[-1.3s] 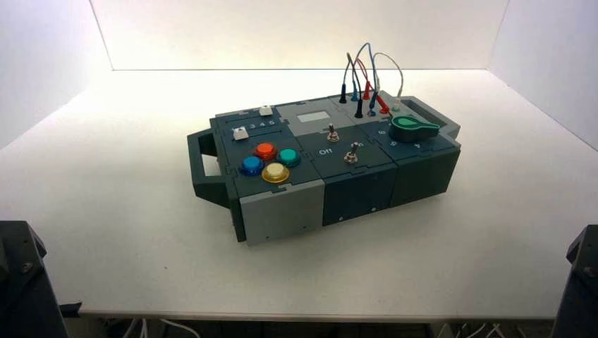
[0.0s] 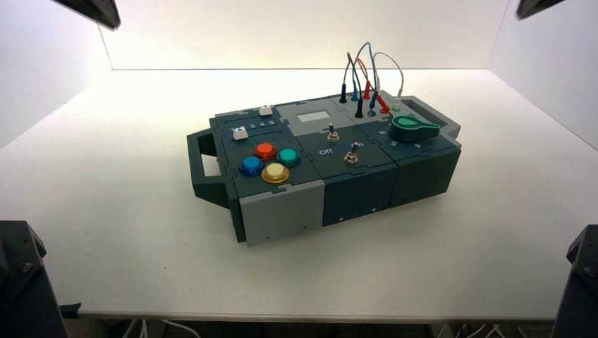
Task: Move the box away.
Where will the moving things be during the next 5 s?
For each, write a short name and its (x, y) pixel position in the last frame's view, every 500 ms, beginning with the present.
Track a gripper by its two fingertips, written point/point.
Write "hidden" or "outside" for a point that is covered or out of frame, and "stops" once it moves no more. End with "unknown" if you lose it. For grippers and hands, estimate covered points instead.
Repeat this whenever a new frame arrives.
control box with buttons and wires: (324, 162) (324, 162) (324, 162) (324, 162) (324, 162) (324, 162) (326, 161) (332, 148) (331, 127) (326, 120) (322, 117)
left gripper: (114, 29)/(119, 26) (150, 80)/(157, 76) (170, 112)/(176, 109) (182, 126)/(188, 123) (192, 135)/(198, 133) (202, 145)/(207, 142) (210, 152)/(216, 149) (222, 134)/(227, 132) (231, 108)/(236, 106) (233, 97)/(238, 95) (233, 91)/(238, 89)
right gripper: (517, 16)/(520, 20) (480, 59)/(485, 63) (454, 78)/(459, 81) (437, 89)/(441, 91) (428, 99)/(433, 101) (419, 108)/(424, 110) (413, 111)/(418, 113) (416, 105)/(420, 107) (411, 92)/(415, 94) (406, 81)/(411, 83) (405, 75)/(409, 77)

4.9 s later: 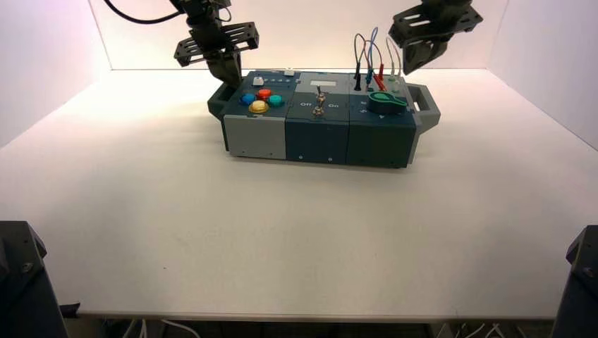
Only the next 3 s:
control box with buttons and wires: (322, 117) (322, 117) (321, 115) (318, 112) (315, 108) stops
left gripper: (234, 91)/(238, 89) (233, 92)/(237, 90) (232, 93)/(236, 91) (229, 91)/(234, 89) (228, 85)/(232, 83) (216, 68)/(220, 66) (215, 53)/(219, 51)
right gripper: (404, 73)/(407, 75) (410, 91)/(415, 92) (408, 95)/(413, 97) (401, 88)/(406, 90) (396, 83)/(401, 85) (400, 70)/(405, 72) (397, 55)/(400, 57)

